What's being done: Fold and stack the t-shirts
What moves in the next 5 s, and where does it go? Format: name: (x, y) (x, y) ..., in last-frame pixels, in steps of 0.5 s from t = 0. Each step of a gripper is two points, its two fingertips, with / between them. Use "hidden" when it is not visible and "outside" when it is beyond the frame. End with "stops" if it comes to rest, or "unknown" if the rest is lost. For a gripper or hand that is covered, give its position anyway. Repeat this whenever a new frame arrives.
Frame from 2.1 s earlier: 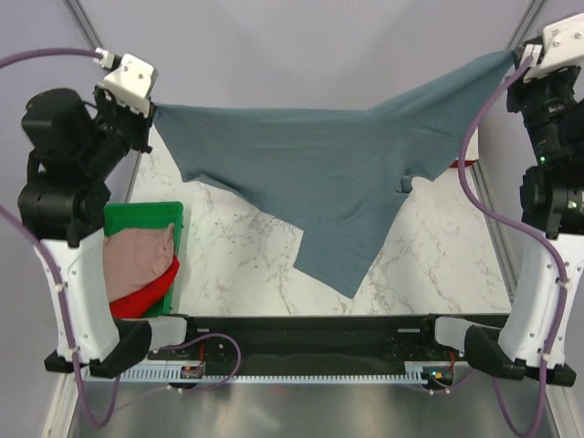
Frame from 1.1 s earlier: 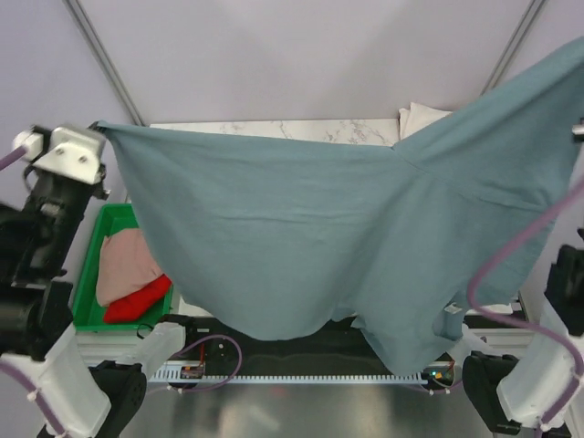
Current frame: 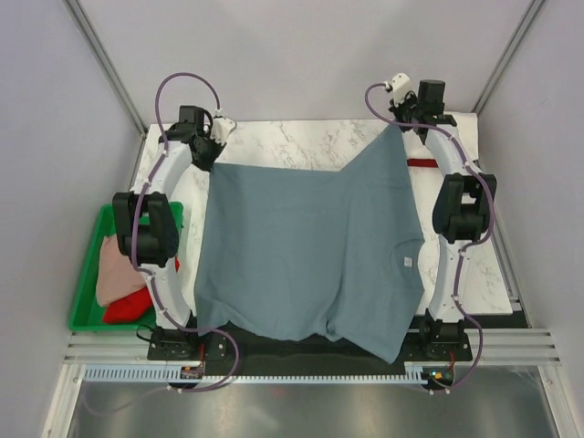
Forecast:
blue-grey t-shirt: (313, 245) (305, 213) (304, 210) (302, 215) (301, 224) (300, 231) stops
robot's left gripper: (210, 166)/(210, 166) (203, 128)/(203, 128) (205, 127)/(205, 127) (204, 146)/(204, 146) (194, 158)/(194, 158) (197, 183)/(197, 183) (193, 176)/(193, 176) (191, 188)/(191, 188) (184, 199)/(190, 208) (189, 162)/(199, 168) (188, 172)/(201, 176)
robot's right gripper: (397, 118)/(397, 118) (379, 91)/(379, 91) (384, 106)/(384, 106) (393, 121)/(393, 121) (397, 156)/(397, 156) (398, 176)/(398, 176) (399, 180)/(399, 180) (398, 193)/(398, 193) (390, 225)/(395, 219) (382, 182)/(388, 176) (388, 161)/(395, 157)

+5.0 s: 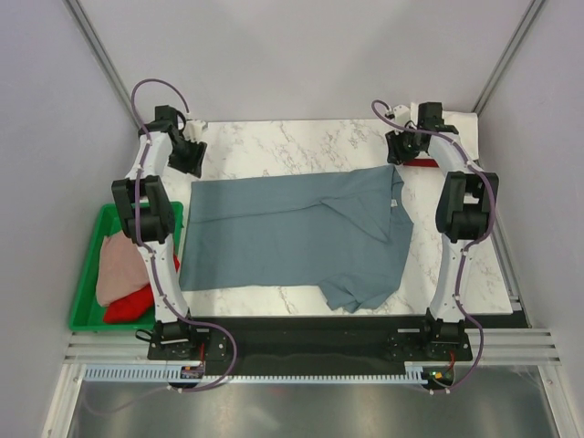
blue-grey t-shirt: (300, 235) (300, 235) (300, 233) (302, 207) (303, 182) (318, 181) (335, 222) (323, 252) (322, 255) (318, 238) (312, 224)
robot's left gripper: (188, 172)/(201, 176) (189, 179)/(203, 183) (190, 182)/(202, 185) (198, 185)/(198, 185) (184, 143)/(184, 143) (166, 151)/(166, 151) (132, 159)/(132, 159) (177, 166)/(177, 166) (208, 201)/(208, 201) (206, 182)/(206, 182) (202, 171)/(202, 171)
robot's right gripper: (388, 161)/(395, 157) (388, 168)/(395, 165) (386, 169)/(393, 166) (388, 167)/(388, 167) (411, 120)/(411, 120) (463, 113)/(463, 113) (520, 138)/(520, 138) (454, 146)/(454, 146) (416, 180)/(416, 180) (409, 155)/(409, 155) (393, 146)/(393, 146)

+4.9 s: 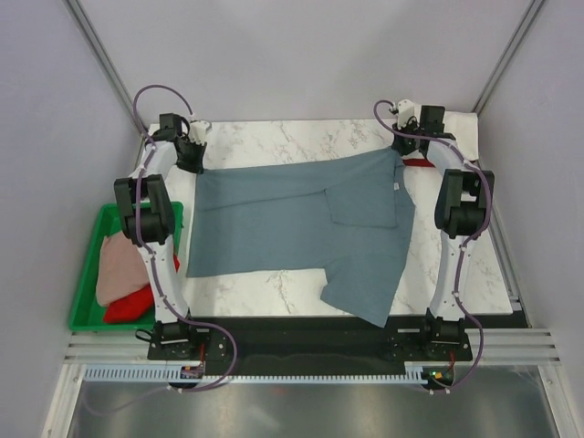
blue-grey t-shirt: (312, 225) (308, 216) stops
robot's left gripper: (202, 171)/(202, 171) (199, 163)/(201, 164) (173, 139)/(187, 143) (186, 207)/(198, 212) (188, 223)/(199, 227) (186, 227)/(196, 231) (186, 228)/(195, 231) (186, 227)/(195, 230) (187, 241)/(195, 246) (187, 254)/(195, 259) (186, 258)/(194, 265)
robot's right gripper: (394, 147)/(394, 147) (388, 140)/(394, 137) (393, 133)/(402, 126) (386, 259)/(388, 247) (387, 302)/(382, 289) (375, 317)/(368, 306) (370, 313)/(363, 303) (374, 315)/(369, 308) (370, 309)/(370, 309) stops

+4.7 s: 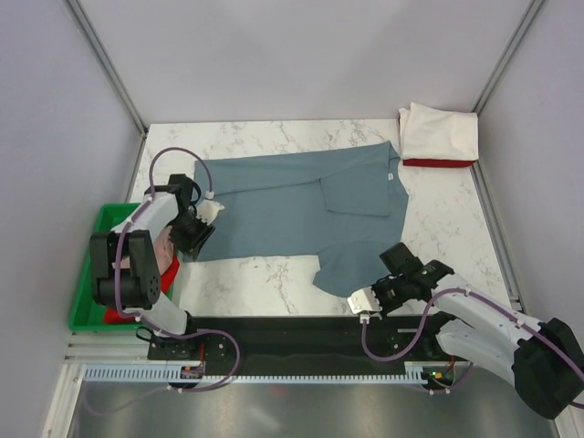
blue-grey t-shirt: (307, 214) (307, 214) (307, 214) (307, 214) (307, 214) (307, 214) (308, 212) (306, 205) (302, 195) (301, 188) (302, 185)
robot's left gripper: (186, 253)/(195, 259) (186, 261)/(194, 268) (193, 251)/(200, 259) (191, 251)/(197, 258) (191, 260)/(195, 264) (192, 262)/(192, 262) (195, 247)/(195, 247) (197, 232)/(197, 232) (194, 214)/(194, 214) (199, 200)/(199, 200) (201, 199)/(201, 199)
robot's right gripper: (368, 306)/(368, 306) (368, 305)/(368, 305) (367, 304)/(367, 304) (367, 304)/(367, 304) (368, 303)/(368, 303) (369, 301)/(369, 301) (372, 282)/(372, 282) (383, 237)/(383, 237) (392, 189)/(392, 189) (389, 144)/(389, 144) (378, 134)/(378, 134)

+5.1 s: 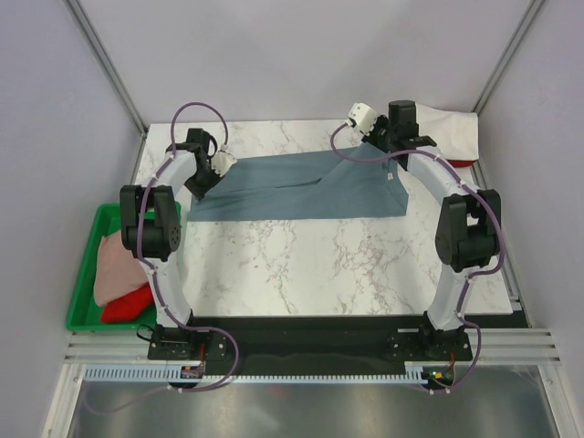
blue-grey t-shirt: (302, 185) (302, 185) (302, 185) (302, 185) (302, 185) (302, 185) (302, 185) (301, 184) (301, 185) (298, 188) (293, 194)
robot's left gripper: (200, 199)/(200, 199) (199, 200)/(199, 200) (192, 194)/(196, 197) (200, 199)/(204, 201) (208, 215)/(212, 217) (208, 215)/(212, 217) (208, 215)/(212, 217) (208, 218)/(211, 220) (201, 214)/(204, 217) (204, 228)/(207, 231) (222, 262)/(225, 266)
robot's right gripper: (377, 135)/(377, 135) (379, 137)/(379, 137) (380, 141)/(383, 137) (358, 129)/(363, 121) (333, 162)/(337, 155) (334, 160)/(334, 160) (330, 148)/(330, 148) (328, 150)/(334, 141) (367, 167)/(375, 158) (367, 191)/(374, 183) (364, 169)/(371, 162)

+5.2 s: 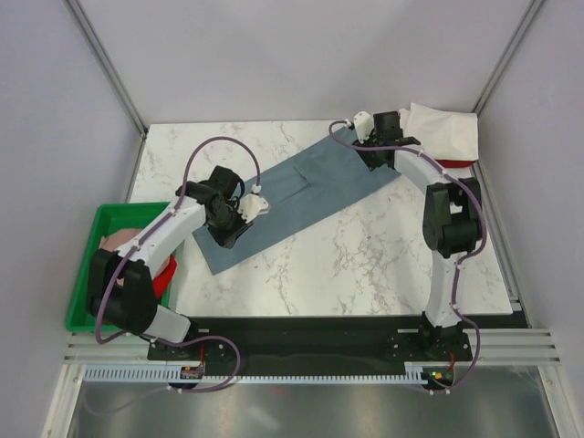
blue-grey t-shirt: (293, 194) (290, 197) (290, 205) (294, 215) (295, 214) (300, 210) (309, 209) stops
robot's left gripper: (229, 243)/(231, 247) (227, 255)/(229, 258) (266, 284)/(267, 288) (287, 275)/(288, 278) (269, 287)/(269, 290) (308, 286)/(308, 289) (326, 286)/(326, 292) (271, 224)/(284, 230) (250, 288)/(263, 285) (257, 297)/(269, 292) (263, 290)/(270, 287)
robot's right gripper: (366, 163)/(375, 156) (362, 171)/(371, 165) (348, 162)/(356, 156) (347, 148)/(356, 142) (348, 183)/(356, 178) (337, 165)/(345, 159) (340, 162)/(349, 156) (358, 186)/(370, 185) (347, 281)/(358, 285) (343, 286)/(353, 291) (342, 291)/(350, 294)

